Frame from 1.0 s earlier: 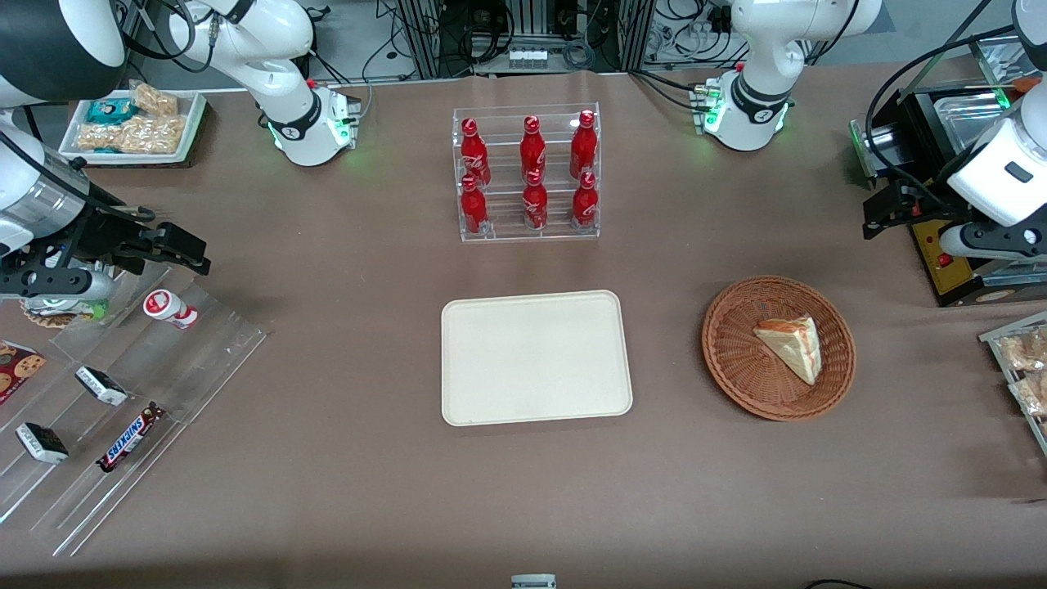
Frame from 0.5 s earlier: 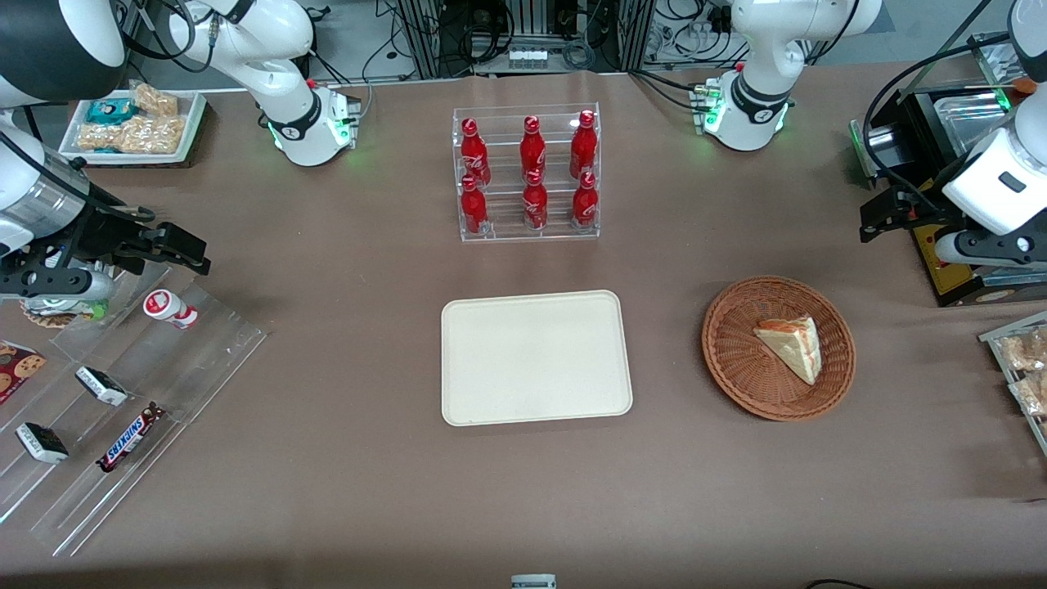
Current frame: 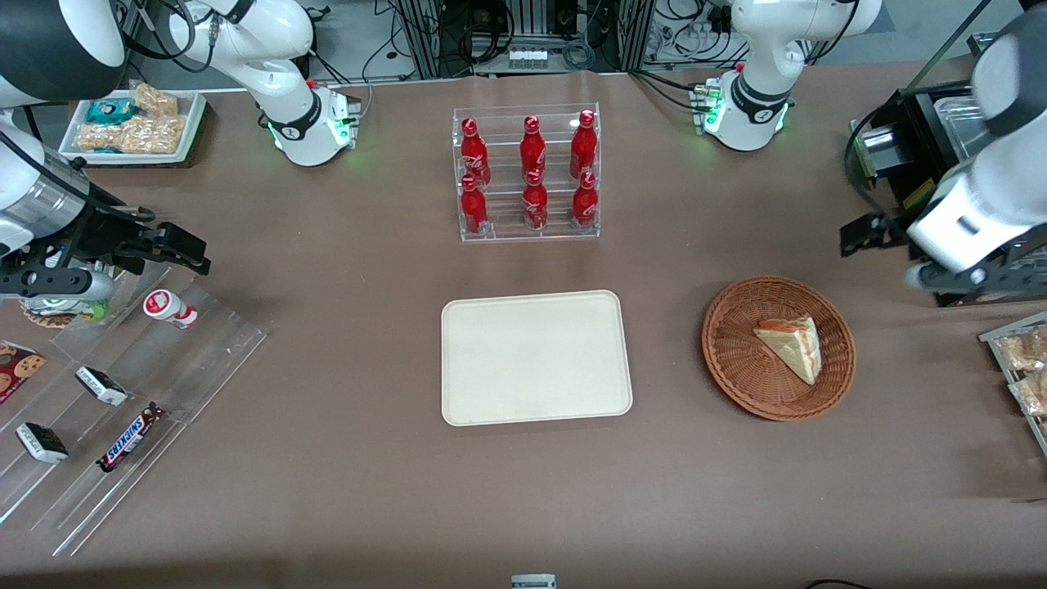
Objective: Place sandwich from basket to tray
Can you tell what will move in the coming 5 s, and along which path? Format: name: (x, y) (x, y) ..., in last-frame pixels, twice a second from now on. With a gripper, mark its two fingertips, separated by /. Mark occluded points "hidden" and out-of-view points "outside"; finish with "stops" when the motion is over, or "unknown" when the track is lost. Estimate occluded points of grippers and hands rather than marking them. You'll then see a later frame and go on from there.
triangular sandwich: (792, 347) (792, 347) (792, 347) (792, 347) (787, 355) (679, 368) (556, 365) (533, 360) stops
gripper: (843, 253)/(906, 255) (806, 304)/(857, 303) (801, 332)/(835, 306) (792, 349)/(813, 322) (789, 345)/(795, 338) (680, 353)/(686, 350) (555, 343)/(562, 341) (530, 344)/(538, 342) (526, 344)/(567, 334) (664, 348)/(720, 333) (807, 306)/(869, 300)

